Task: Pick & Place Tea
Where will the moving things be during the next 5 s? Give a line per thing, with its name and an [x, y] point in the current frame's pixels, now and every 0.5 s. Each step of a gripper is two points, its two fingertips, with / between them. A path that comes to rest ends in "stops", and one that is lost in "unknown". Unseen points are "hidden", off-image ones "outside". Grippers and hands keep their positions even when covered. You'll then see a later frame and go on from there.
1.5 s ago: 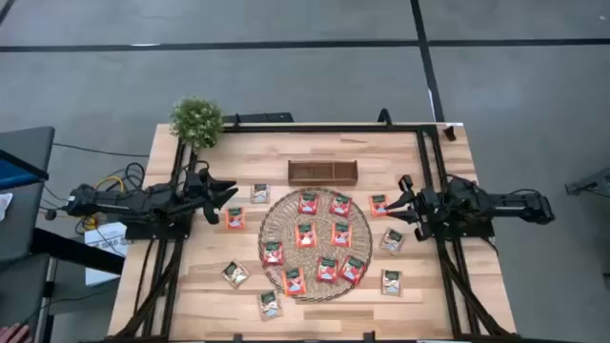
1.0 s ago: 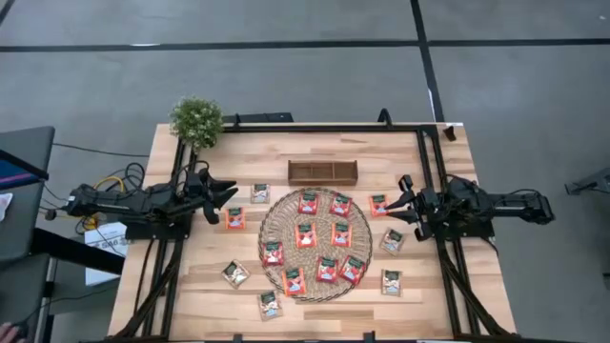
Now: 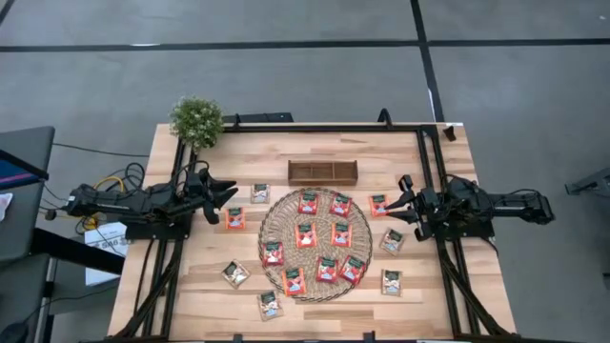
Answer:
robot's right gripper: [386, 214]/[384, 209] [396, 202]/[394, 197] [431, 180]/[430, 175] [401, 174]/[402, 171] [399, 184]/[401, 180] [389, 187]/[396, 173] [381, 191]/[387, 178] [382, 200]/[386, 188] [382, 199]/[387, 187] [383, 197]/[386, 190] [385, 195]/[387, 192]

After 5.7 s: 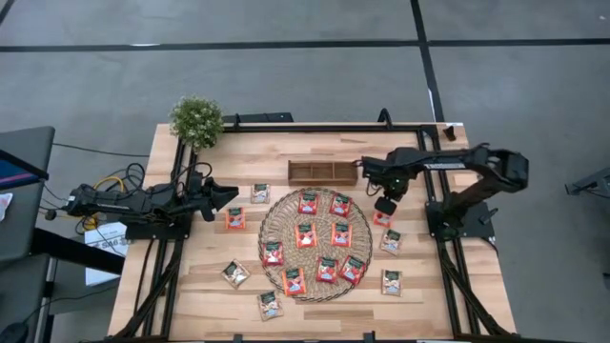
orange tea bag: [383, 216] [383, 217] [383, 218] [383, 217] [387, 214] [393, 210] hidden [345, 163] stops
robot's right gripper: [393, 197]/[393, 197] [381, 203]/[383, 200] [383, 212]/[388, 200] [385, 214]/[387, 207] [385, 208]/[385, 207] [388, 196]/[388, 196] [349, 168]/[349, 168] [345, 154]/[345, 154] stops

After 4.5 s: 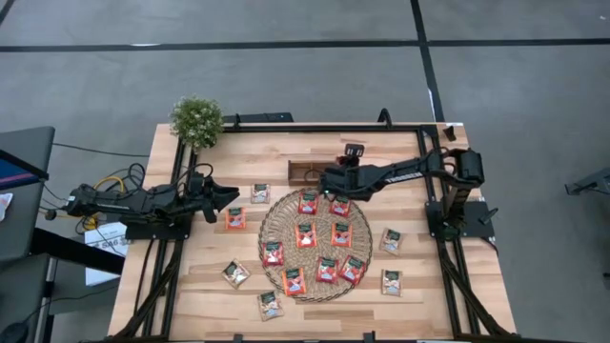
robot's right gripper: [346, 158]/[346, 158] [347, 158]/[347, 158] [345, 158]/[345, 158] [348, 155]/[349, 152] [348, 153]/[349, 149] [353, 191]/[354, 187] [353, 221]/[352, 217] [346, 228]/[345, 224] stops

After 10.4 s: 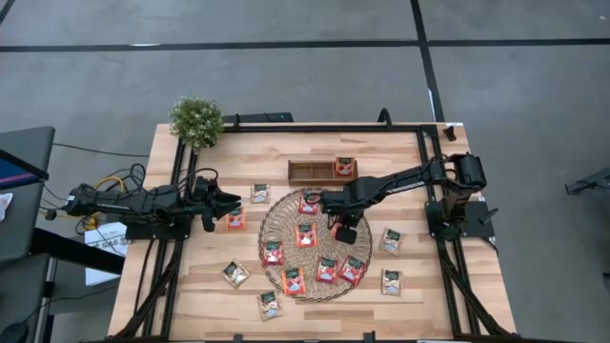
orange tea bag: [341, 229] [344, 207] [346, 185] [345, 168] [346, 168] [345, 169] hidden hidden hidden hidden hidden
robot's right gripper: [346, 222]/[346, 222] [345, 207]/[345, 207] [350, 163]/[350, 163] [349, 154]/[349, 154] [348, 156]/[348, 156] [345, 155]/[345, 155] [348, 161]/[348, 161] [347, 163]/[347, 163] [349, 165]/[348, 163] [352, 164]/[351, 157] [361, 168]/[362, 160]

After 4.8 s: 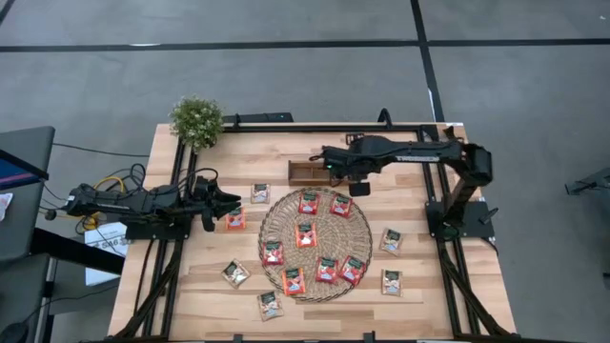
robot's left gripper: [241, 199]/[241, 205] [240, 194]/[239, 198] [237, 181]/[236, 187] [285, 198]/[285, 207] [310, 208]/[310, 217] [316, 217]/[317, 229] [309, 222]/[313, 232] [312, 223]/[315, 235] [310, 219]/[312, 232] stops
robot's right gripper: [354, 168]/[354, 161] [370, 168]/[372, 162] [368, 171]/[370, 167] [369, 174]/[371, 170] [369, 176]/[370, 171] [368, 189]/[368, 183] stops

